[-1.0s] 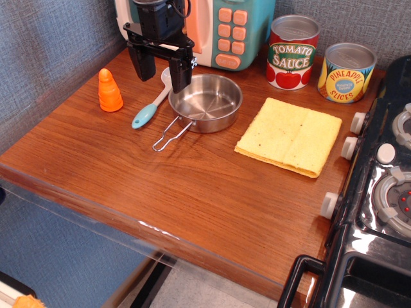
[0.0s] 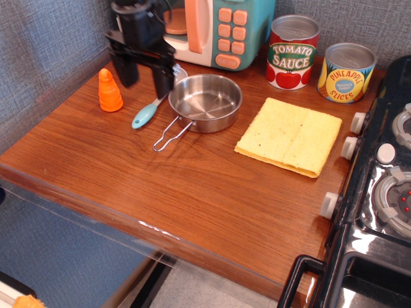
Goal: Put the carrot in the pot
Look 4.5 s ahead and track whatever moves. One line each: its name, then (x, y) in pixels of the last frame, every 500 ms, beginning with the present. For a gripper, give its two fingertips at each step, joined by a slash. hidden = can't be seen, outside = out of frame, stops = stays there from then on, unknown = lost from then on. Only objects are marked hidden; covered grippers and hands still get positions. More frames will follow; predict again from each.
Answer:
orange toy carrot: (110, 91) (110, 91) (110, 91) (112, 91) (113, 92) (123, 86) (167, 73) (205, 84) (205, 95) (205, 95)
black robot gripper: (130, 85)/(163, 96) (97, 68)/(133, 78) (82, 62)/(118, 71) (89, 73)/(119, 81) (95, 84)/(120, 92) (109, 87)/(130, 94) (154, 74)/(174, 82) (189, 83)/(210, 92) (181, 88)/(211, 101) (171, 56)/(206, 68)

